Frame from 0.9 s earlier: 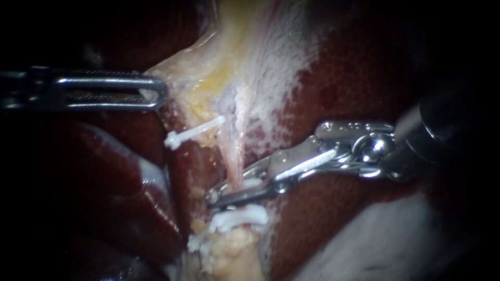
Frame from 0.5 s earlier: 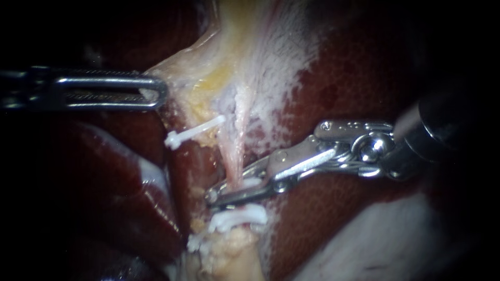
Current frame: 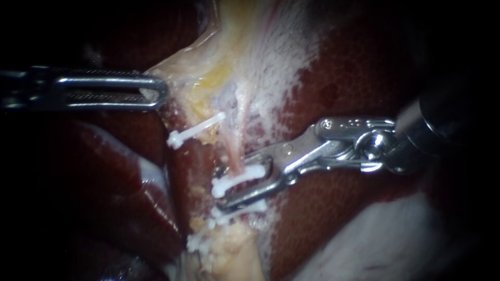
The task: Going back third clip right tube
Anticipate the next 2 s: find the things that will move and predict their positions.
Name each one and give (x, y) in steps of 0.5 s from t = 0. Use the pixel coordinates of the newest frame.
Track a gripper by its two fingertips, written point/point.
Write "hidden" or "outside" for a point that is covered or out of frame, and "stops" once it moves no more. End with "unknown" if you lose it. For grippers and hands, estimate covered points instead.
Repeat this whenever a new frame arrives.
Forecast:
white surgical clip: (237, 180) (236, 177) (240, 177) (244, 176) (246, 176)
left gripper: (167, 94)/(162, 89) (167, 94)/(162, 89) (174, 96)/(169, 91) (182, 99)/(176, 94) (186, 101)/(180, 95)
right gripper: (219, 208)/(220, 169) (229, 200)/(224, 157) (263, 190)/(257, 142) (297, 180)/(290, 128) (317, 174)/(310, 119)

